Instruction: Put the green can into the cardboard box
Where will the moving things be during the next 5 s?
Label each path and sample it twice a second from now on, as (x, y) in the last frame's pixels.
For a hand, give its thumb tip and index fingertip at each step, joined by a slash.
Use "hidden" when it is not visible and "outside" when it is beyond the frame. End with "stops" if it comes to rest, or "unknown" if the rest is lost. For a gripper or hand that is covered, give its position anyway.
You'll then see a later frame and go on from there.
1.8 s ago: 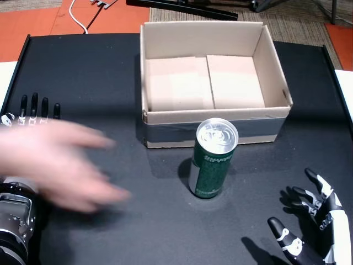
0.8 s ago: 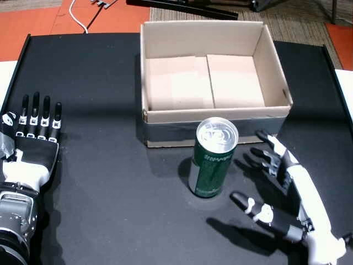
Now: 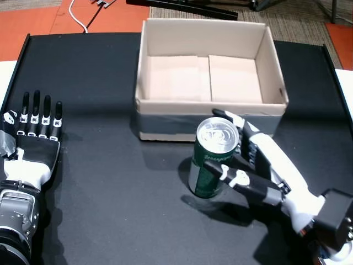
green can: (212, 158) (213, 158) (215, 164) (216, 168) (211, 168) (203, 143) hidden hidden hidden hidden hidden
left robot hand: (13, 112)/(26, 93) (14, 112)/(28, 94) (15, 112)/(28, 94) (15, 112)/(29, 94) (15, 112)/(30, 93) (16, 111)/(30, 93) (18, 109)/(31, 92) (19, 108)/(33, 90) (21, 107)/(35, 89) (23, 107)/(37, 88) (25, 107)/(39, 87)
right robot hand: (205, 163)/(213, 111) (190, 168)/(198, 120) (178, 179)/(185, 142) (172, 173)/(186, 149) (164, 166)/(188, 144) (151, 160)/(184, 112) outside outside outside outside outside

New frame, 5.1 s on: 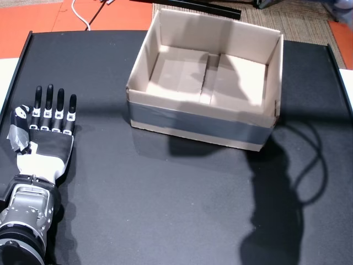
green can: hidden hidden (242, 11) (240, 34) (219, 45) (207, 67) (194, 81) (182, 94) (182, 94) (181, 94) (177, 94)
right robot hand: outside outside (180, 17)/(201, 1) (180, 44)/(200, 7) (164, 57)/(190, 22) (164, 51)/(184, 26) (167, 48)/(187, 27) (170, 45)/(190, 28) (179, 27)/(206, 0) outside (299, 121)/(307, 43)

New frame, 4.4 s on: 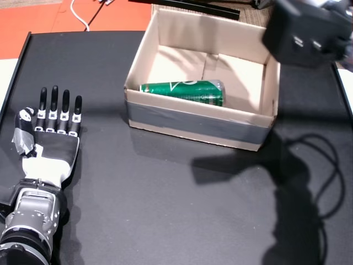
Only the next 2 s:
left robot hand: (30, 109)/(44, 88) (23, 111)/(36, 92) (22, 112)/(36, 93) (20, 113)/(34, 94) (15, 114)/(30, 95)
right robot hand: outside (298, 113)/(309, 28) (301, 154)/(301, 103) (307, 183)/(296, 163) (322, 170)/(302, 160)

